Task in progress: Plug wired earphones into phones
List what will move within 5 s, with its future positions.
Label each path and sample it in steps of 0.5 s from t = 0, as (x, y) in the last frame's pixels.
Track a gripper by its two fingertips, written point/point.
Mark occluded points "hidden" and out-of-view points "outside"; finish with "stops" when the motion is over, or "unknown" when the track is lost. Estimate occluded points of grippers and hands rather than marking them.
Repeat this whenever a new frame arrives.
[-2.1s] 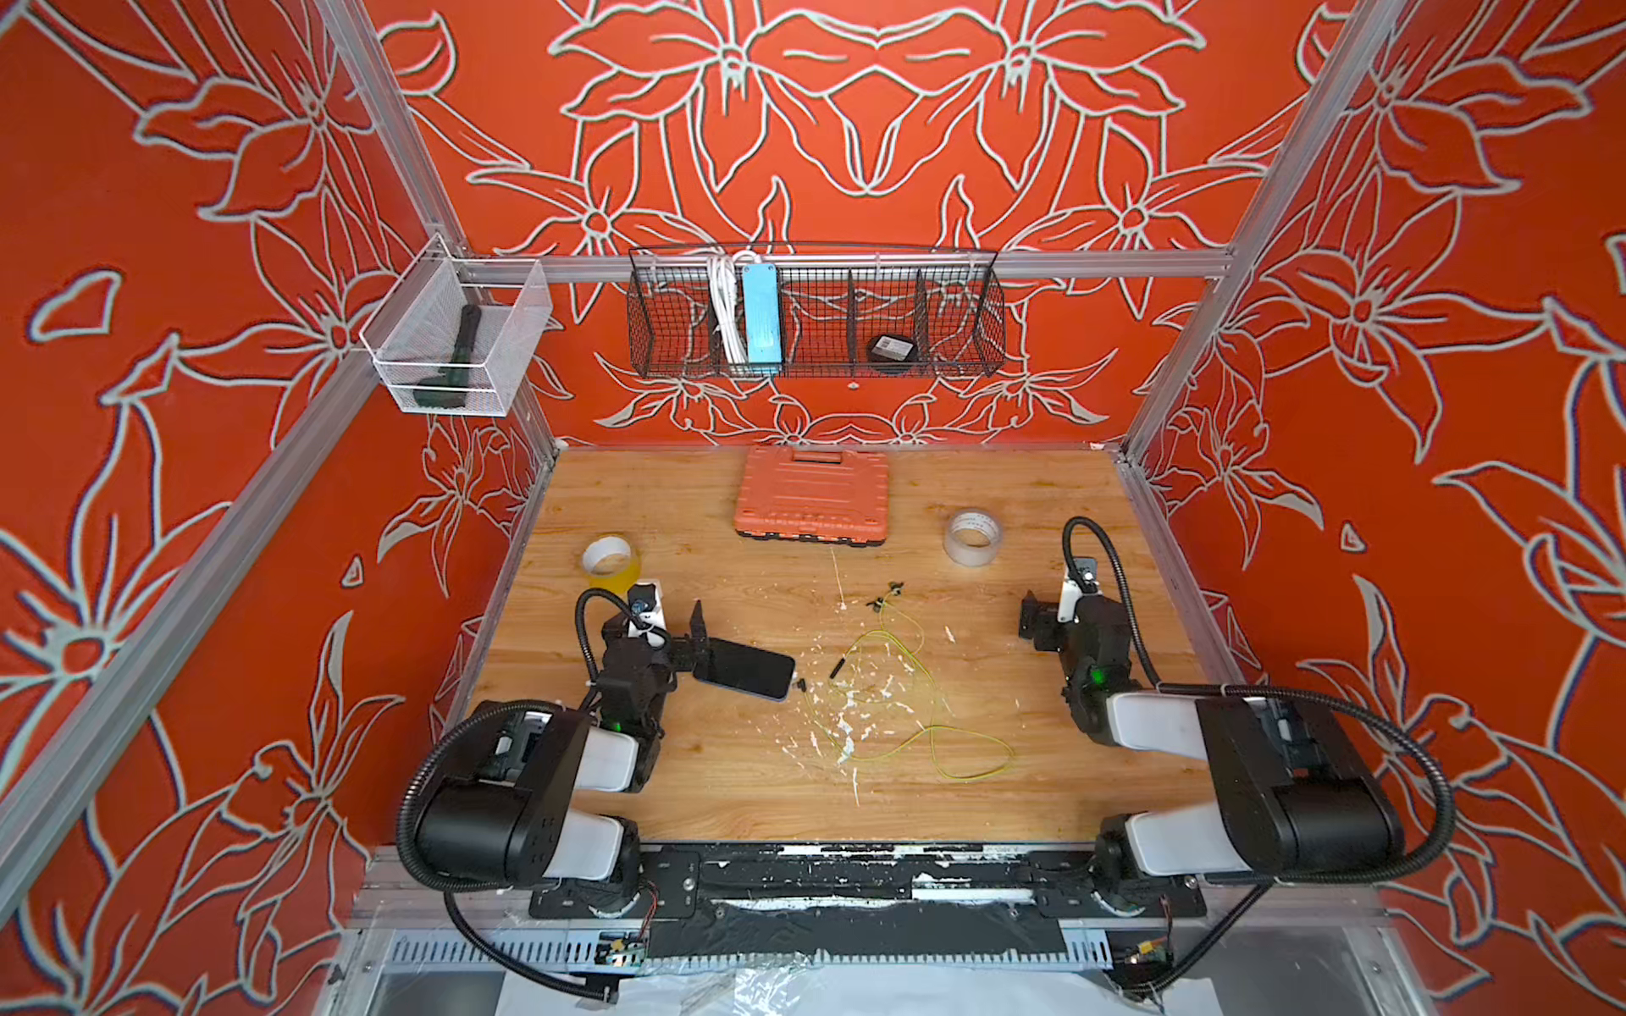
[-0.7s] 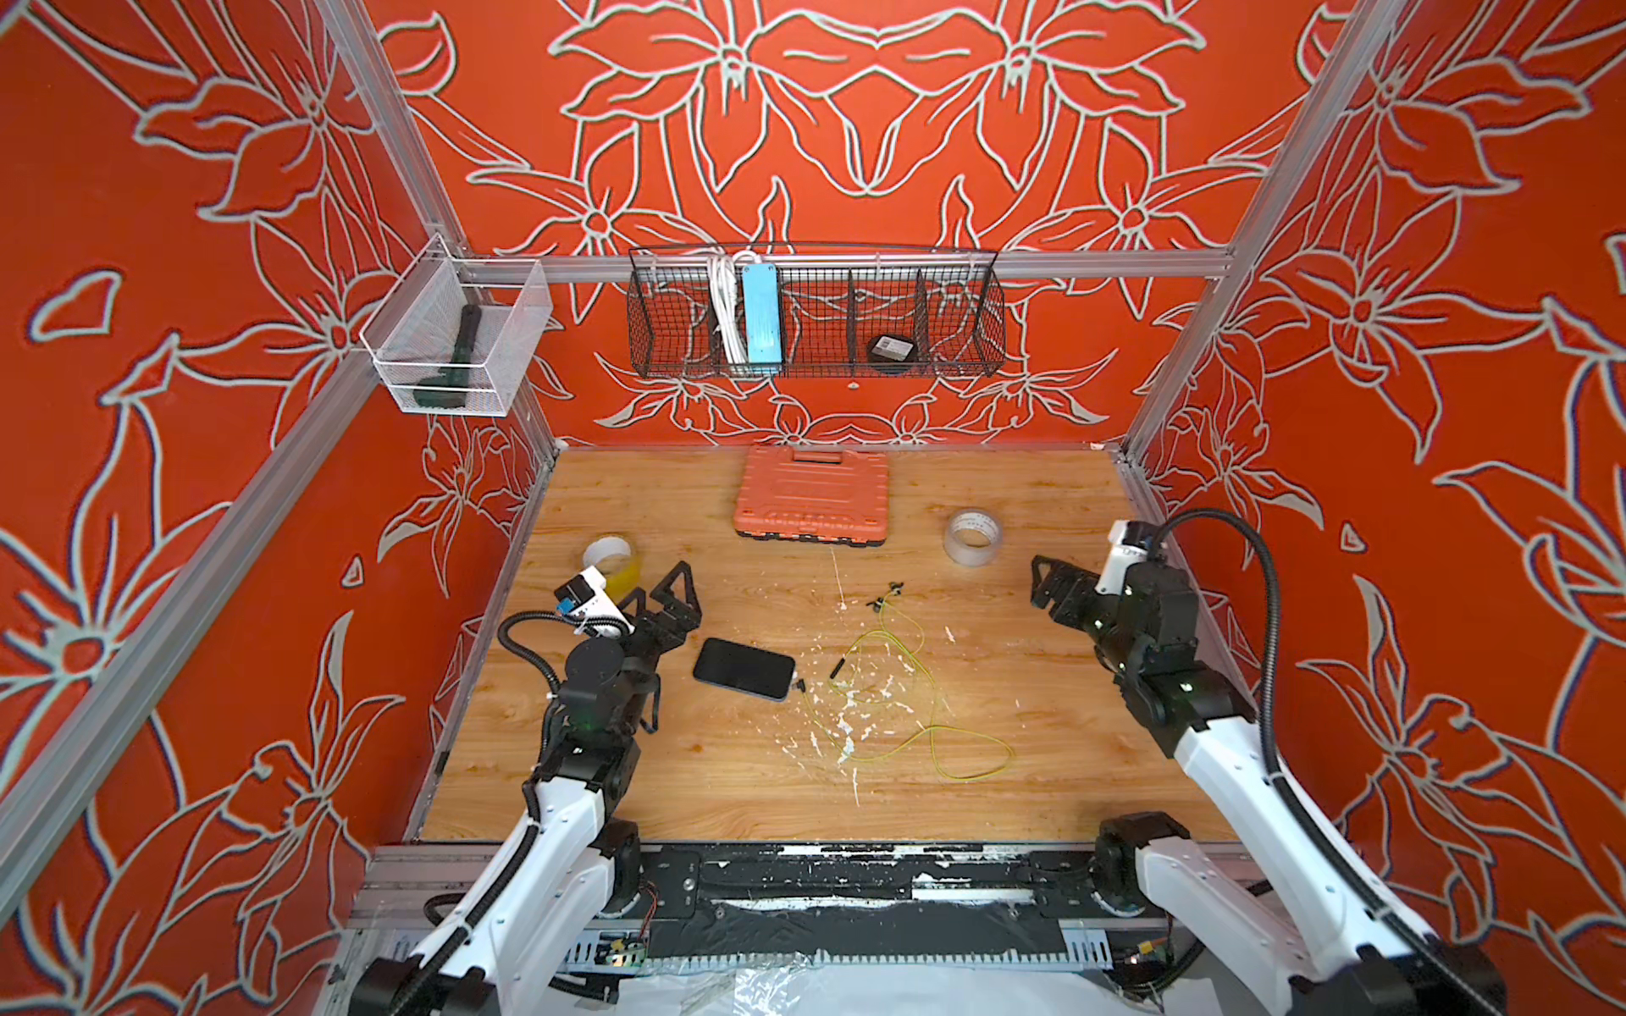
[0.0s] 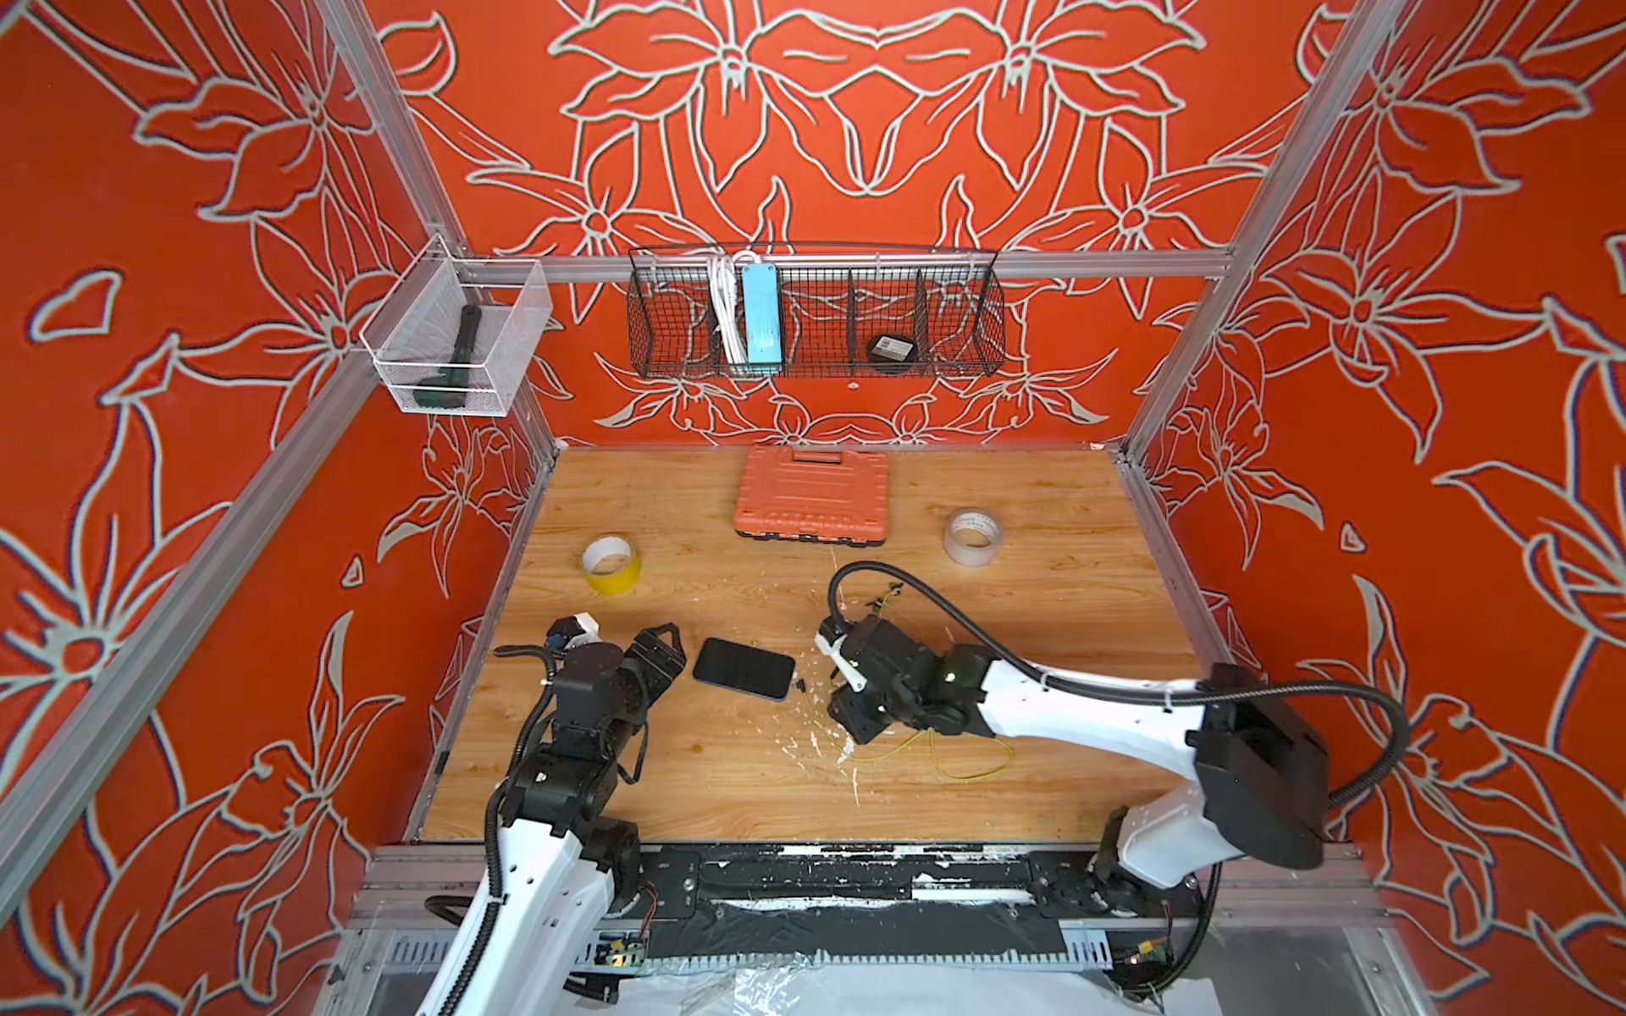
robot's left gripper: (643, 661)/(674, 627) (647, 674)/(677, 641) (648, 677)/(678, 643) (649, 680)/(679, 647) (707, 679)/(743, 662) (689, 680)/(725, 661) (690, 685)/(726, 666) (694, 688)/(729, 670) (719, 694)/(748, 680) (738, 698)/(767, 687) (739, 696)/(768, 686)
robot's right gripper: (824, 706)/(840, 695) (790, 695)/(806, 685) (791, 691)/(804, 683) (792, 685)/(792, 684) (818, 646)/(818, 646) (801, 694)/(813, 688) (795, 687)/(803, 682) (797, 680)/(797, 680) (803, 673)/(803, 673) (823, 703)/(836, 696) (836, 742)/(847, 733)

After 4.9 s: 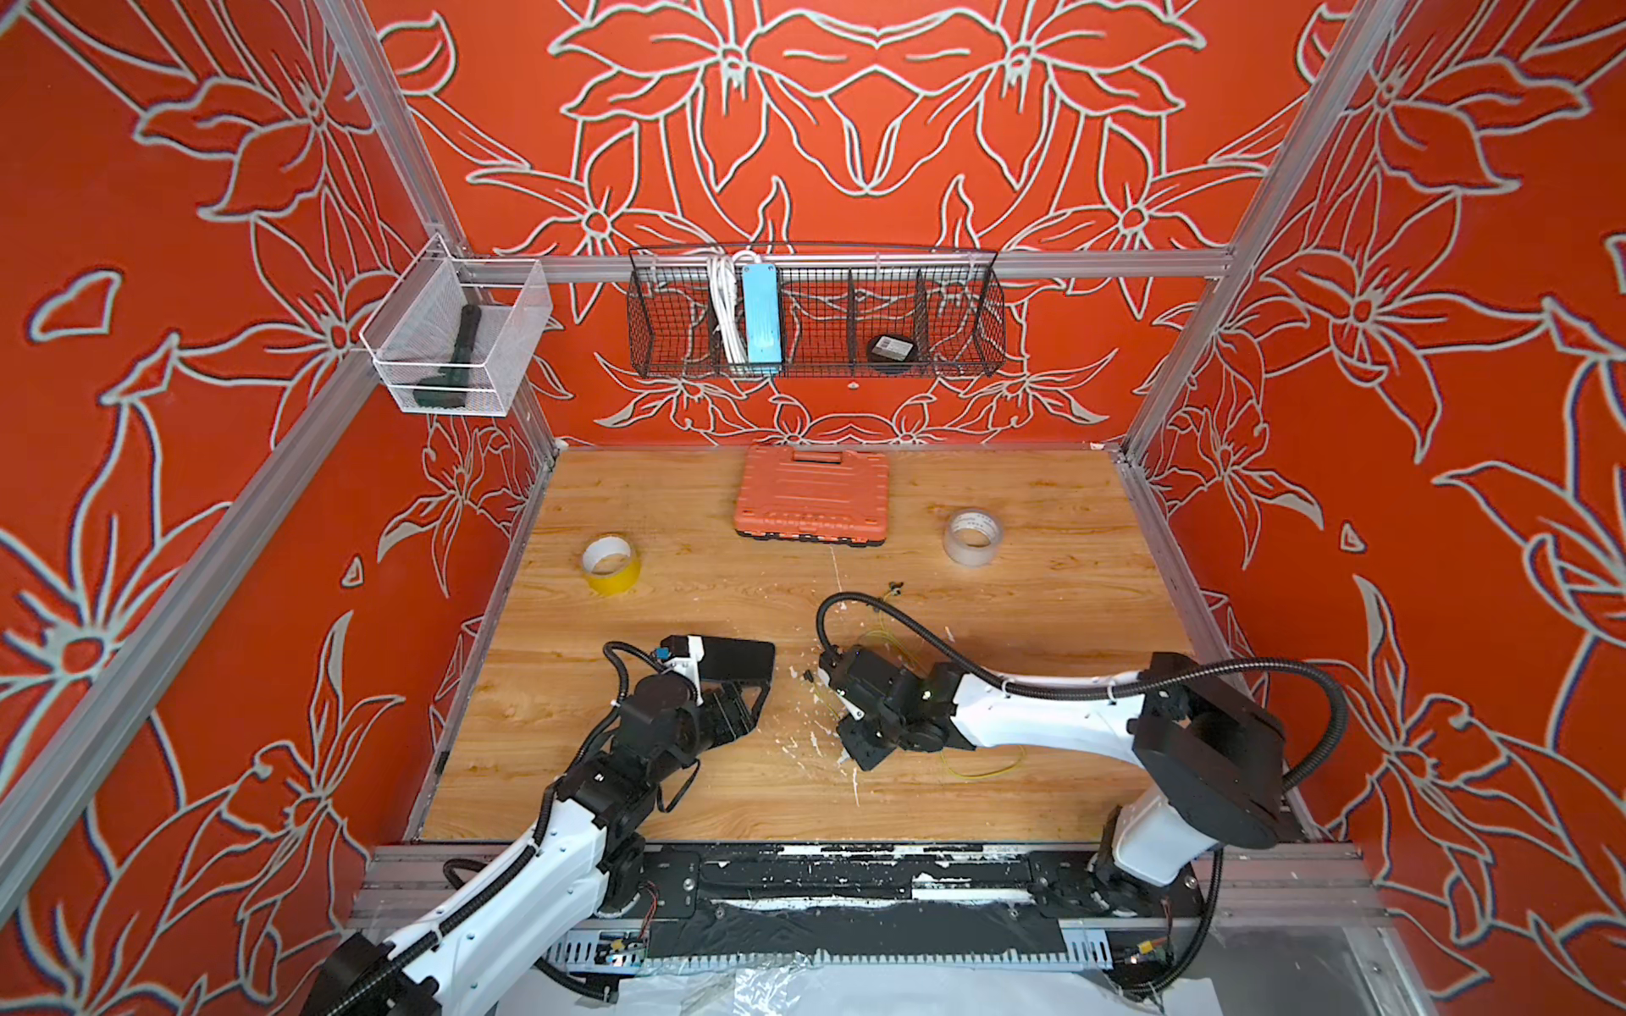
robot's left gripper: (739, 697)/(768, 686) (742, 696)/(771, 683) (770, 700)/(794, 687) (799, 684)/(813, 673) (846, 666)/(857, 661) (875, 647)/(876, 647) (882, 653)/(882, 654) (897, 674)/(898, 675) stops
robot's right gripper: (835, 738)/(849, 728) (835, 731)/(835, 731) (831, 698)/(831, 698) (845, 698)/(845, 698) (871, 694)/(871, 694) (886, 694)/(886, 694) (909, 667)/(936, 645) (892, 648)/(896, 639) stops

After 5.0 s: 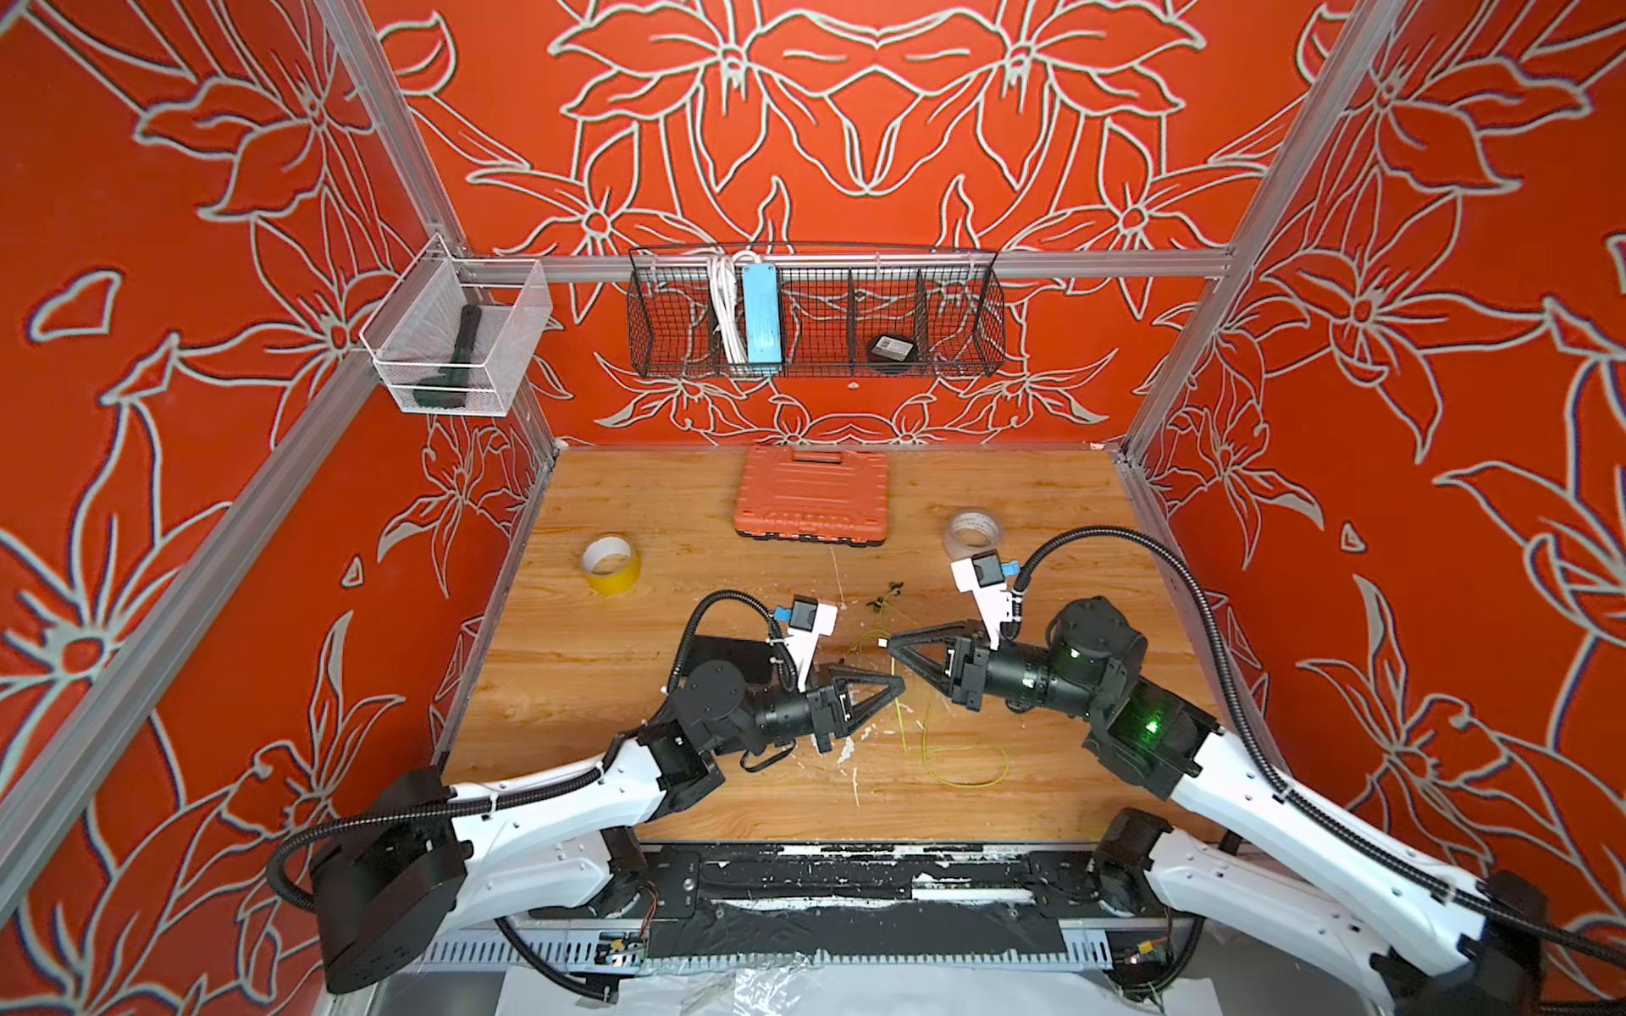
black smartphone: (724, 660) (724, 660) hidden (724, 660) (724, 660) (726, 658) (735, 664) (746, 668) (759, 671) (770, 673) (772, 673)
robot's left gripper: (902, 685)/(902, 686) (879, 675)/(896, 688) (771, 673)/(825, 634) (713, 700)/(745, 642) (728, 693)/(751, 638) (735, 685)/(750, 642) (744, 686)/(758, 646) (764, 699)/(779, 656) (773, 704)/(790, 661) stops
robot's right gripper: (892, 646)/(893, 643) (898, 643)/(898, 641) (907, 644)/(909, 642) (897, 664)/(900, 663) (896, 673)/(898, 671) (897, 673)/(899, 671) (878, 686)/(879, 685) (833, 700)/(835, 699) (820, 686)/(821, 686) stops

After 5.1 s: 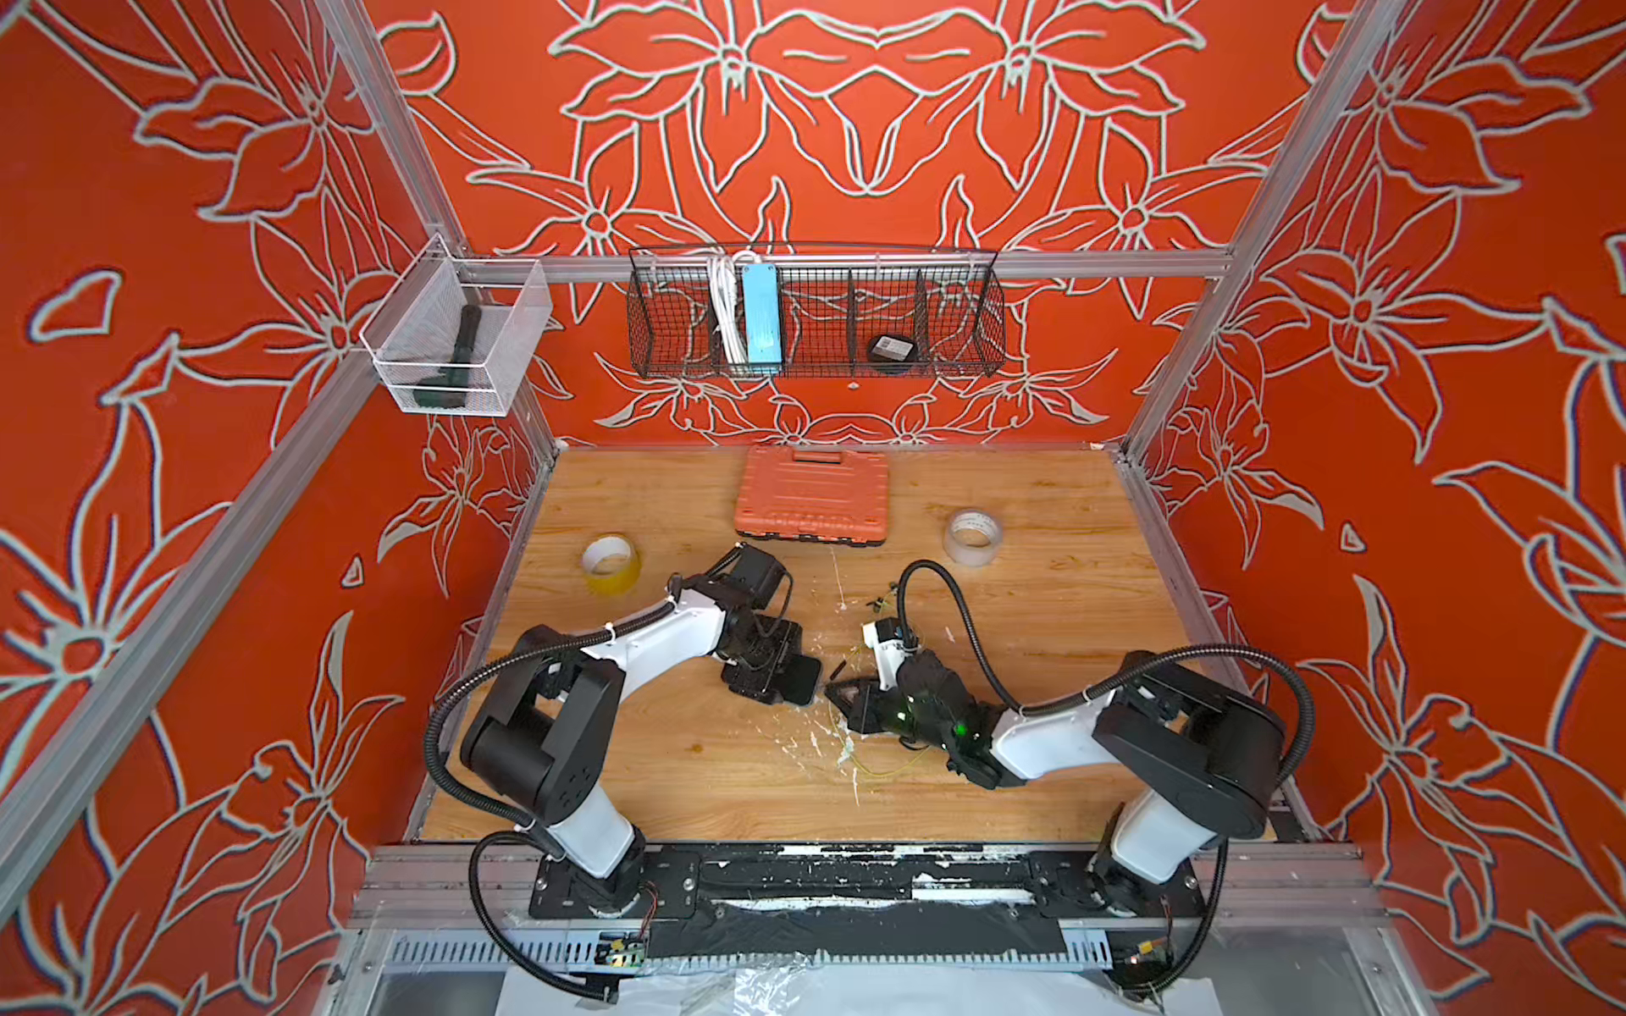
robot's right gripper: (821, 688)/(823, 688) (820, 692)/(821, 692) (819, 691)/(821, 691) (821, 690)/(822, 690) (820, 685)/(821, 685) (819, 681)/(820, 682) (820, 676)/(821, 676) (820, 672)/(822, 672) (817, 664)/(818, 664) (822, 669)/(838, 669) (819, 663)/(843, 660)

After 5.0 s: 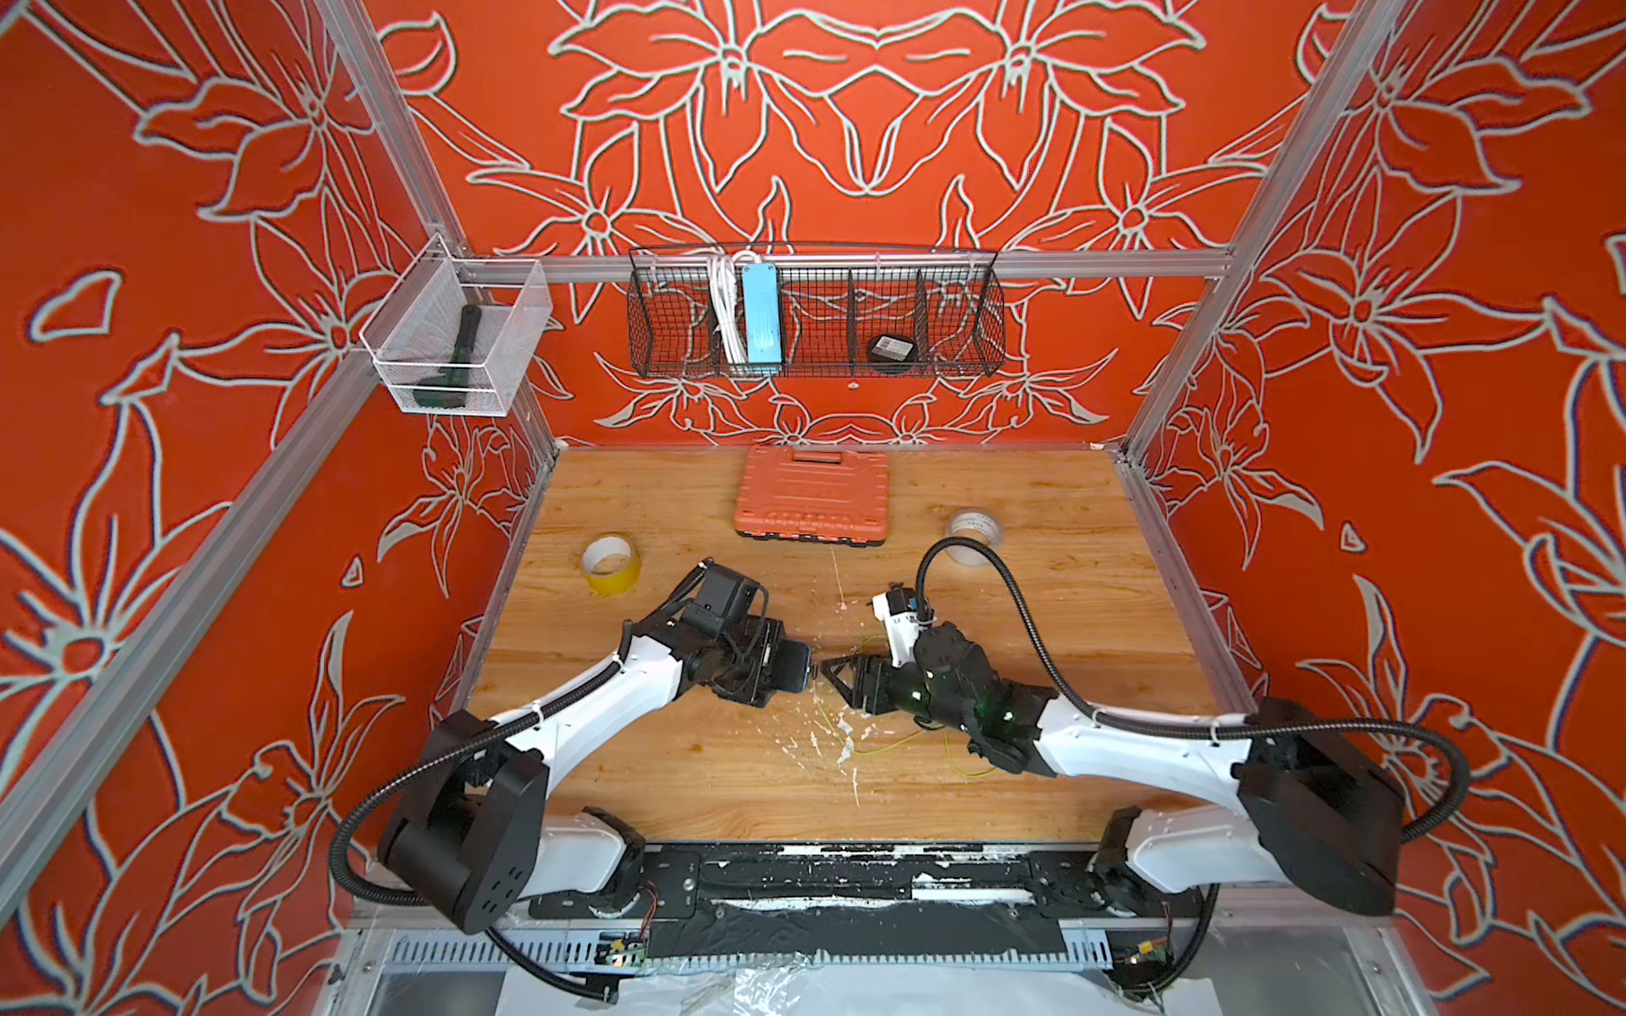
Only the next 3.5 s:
robot's left gripper: (773, 687)/(784, 640) (750, 689)/(762, 645) (746, 694)/(760, 641) (728, 642)/(765, 591) (652, 585)/(711, 559) (616, 598)/(680, 586) (629, 609)/(690, 605) (633, 604)/(695, 602)
robot's right gripper: (819, 663)/(843, 660) (869, 657)/(898, 653) (923, 655)/(957, 651) (971, 623)/(1037, 612) (1021, 562)/(1094, 563) (1035, 599)/(1100, 601) (1034, 584)/(1097, 588) (1029, 588)/(1090, 591)

